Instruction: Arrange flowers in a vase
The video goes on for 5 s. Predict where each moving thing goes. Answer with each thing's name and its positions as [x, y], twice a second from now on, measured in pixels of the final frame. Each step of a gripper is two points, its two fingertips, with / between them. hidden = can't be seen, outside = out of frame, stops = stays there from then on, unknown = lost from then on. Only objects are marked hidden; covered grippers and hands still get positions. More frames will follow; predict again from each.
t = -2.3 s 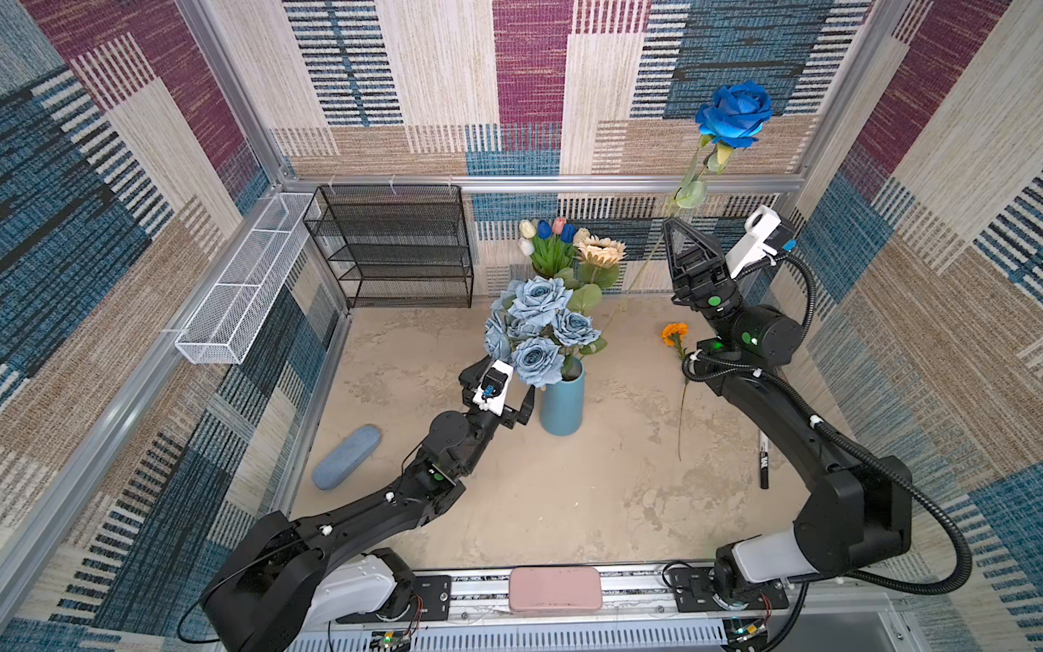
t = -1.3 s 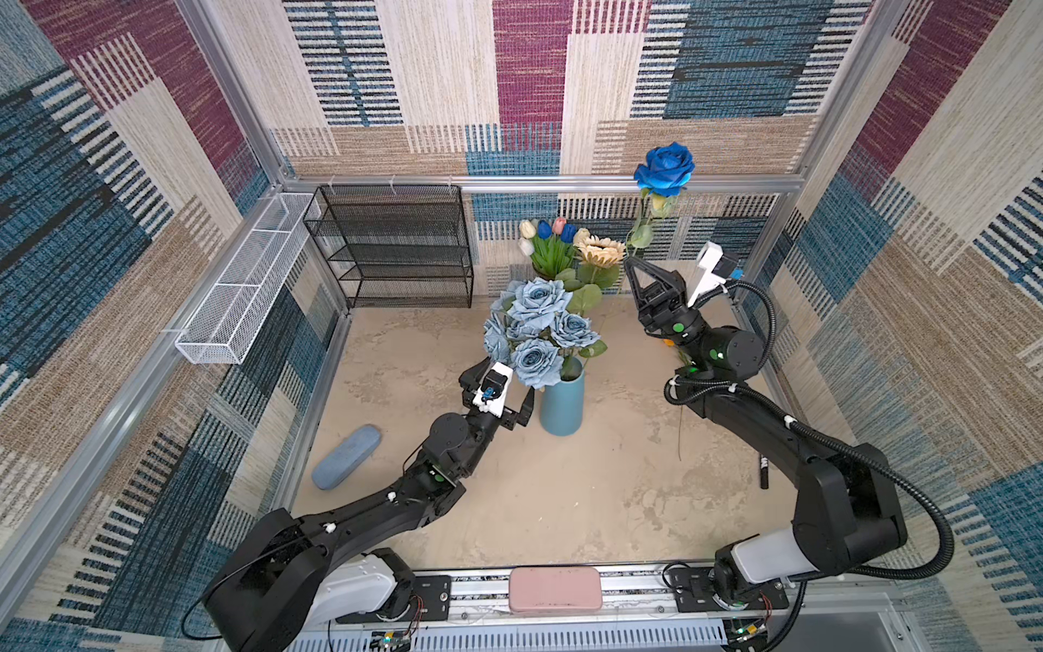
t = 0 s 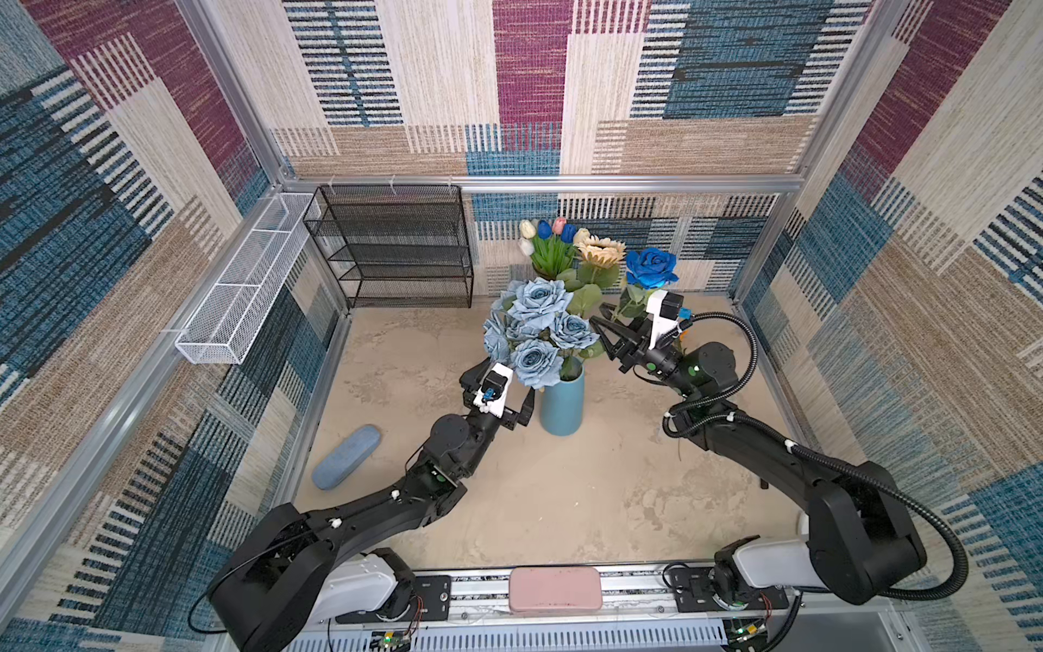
bright blue rose: [629, 297] [627, 289] [639, 302] [636, 298] [640, 317] [625, 365] [606, 402] [639, 388] [634, 390] [630, 393] [627, 394]
orange flower: [678, 373] [678, 373] [678, 373] [678, 373] [678, 373] [679, 373] [680, 356] [683, 280] [664, 273] [645, 265] [640, 256]
robot's right gripper: [592, 318]/[602, 306] [601, 297]/[618, 286] [623, 329]/[651, 308] [652, 320]/[682, 322] [672, 364]/[693, 374] [681, 377]/[691, 381] [685, 365]/[686, 366] [681, 304]/[682, 304] [648, 290]/[649, 289] [634, 281]/[634, 281] [621, 282]/[621, 282]

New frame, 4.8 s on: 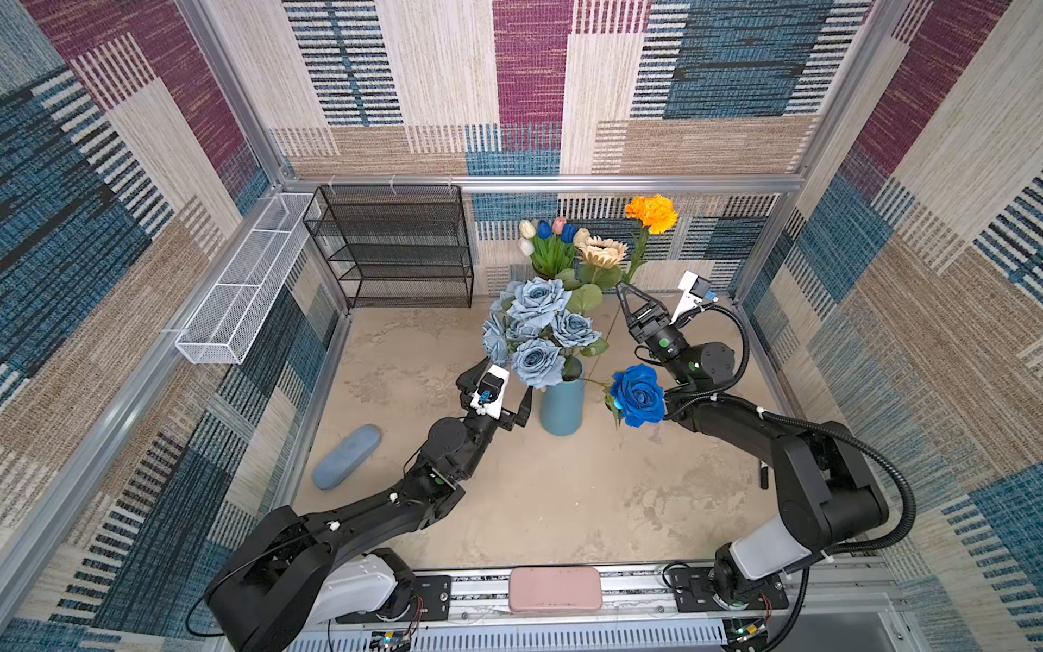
orange flower: [634, 261] [649, 249] [655, 243] [639, 269] [626, 276] [601, 295] [597, 309] [600, 315] [597, 315] [587, 327] [588, 338]
robot's right gripper: [620, 283]/[620, 283] [628, 270]/[628, 270] [631, 265]/[631, 265] [621, 289]/[622, 289] [610, 298]/[610, 297] [590, 318]/[591, 317] [580, 327]/[585, 322] [592, 318]/[599, 308] [574, 316]/[577, 313] [566, 336]/[577, 323] [574, 333]/[593, 310]

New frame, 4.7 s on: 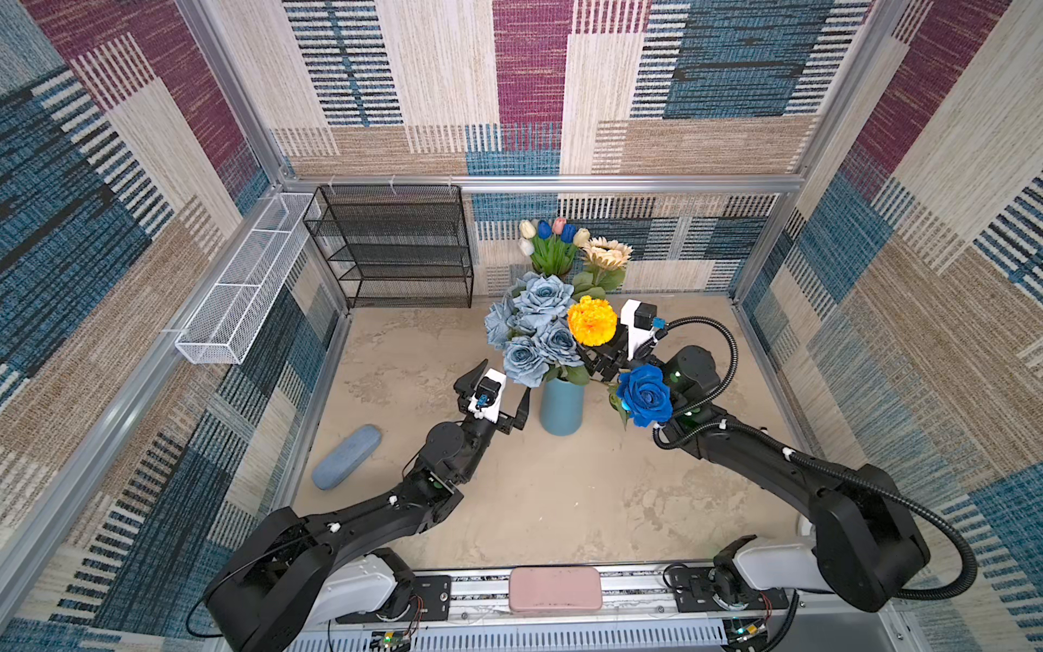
bright blue rose: [632, 394] [627, 393] [634, 391] [634, 390] [634, 390] [634, 390] [636, 353] [638, 316] [655, 282] [691, 251] [682, 258]
orange flower: [587, 334] [588, 341] [588, 341] [588, 341] [588, 341] [588, 341] [606, 308] [623, 275] [640, 249] [657, 230] [656, 231]
teal vase: [562, 398] [562, 398] [562, 398] [562, 398] [562, 398] [562, 398] [578, 371] [593, 345] [608, 323] [623, 306] [623, 305]
pale blue rose bouquet: [538, 331] [538, 329] [538, 329] [538, 329] [538, 329] [538, 329] [556, 298] [574, 266] [593, 243] [614, 228] [616, 230]
peach flower with leaves: [598, 279] [598, 279] [598, 279] [598, 279] [598, 279] [598, 279] [616, 252] [634, 225] [655, 207] [678, 199] [679, 200]
robot's left gripper: [488, 362]/[531, 382] [488, 362]/[531, 382] [481, 363]/[525, 381] [467, 385]/[511, 406] [473, 389]/[516, 410] [472, 386]/[515, 407] [472, 384]/[515, 405] [490, 372]/[531, 398] stops
robot's right gripper: [568, 334]/[583, 317] [580, 337]/[602, 312] [631, 313]/[663, 300] [614, 405]/[637, 390] [576, 400]/[597, 366] [556, 391]/[575, 356] [552, 386]/[564, 360] [563, 345]/[580, 321] [603, 287]/[623, 271] [620, 275]/[640, 263] [624, 273]/[644, 261]

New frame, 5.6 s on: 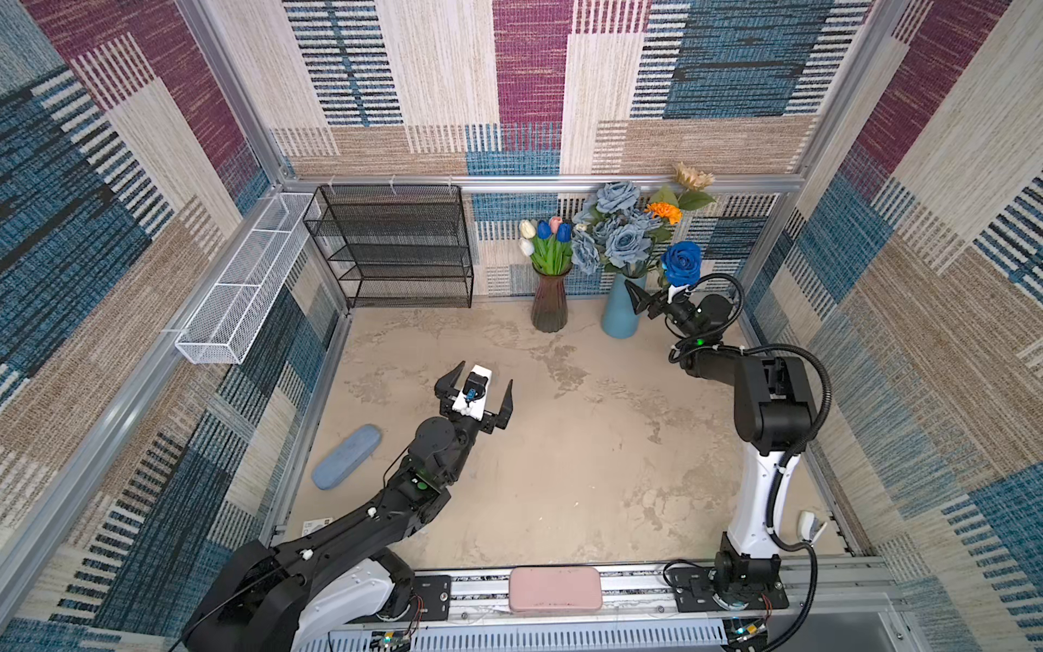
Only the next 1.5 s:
robot's left gripper: [465, 363]/[510, 381] [379, 398]/[423, 392] [393, 412]/[433, 410] [381, 394]/[422, 388]
robot's right gripper: [628, 280]/[658, 263] [668, 312]/[709, 307] [676, 378]/[717, 382] [669, 382]/[711, 381]

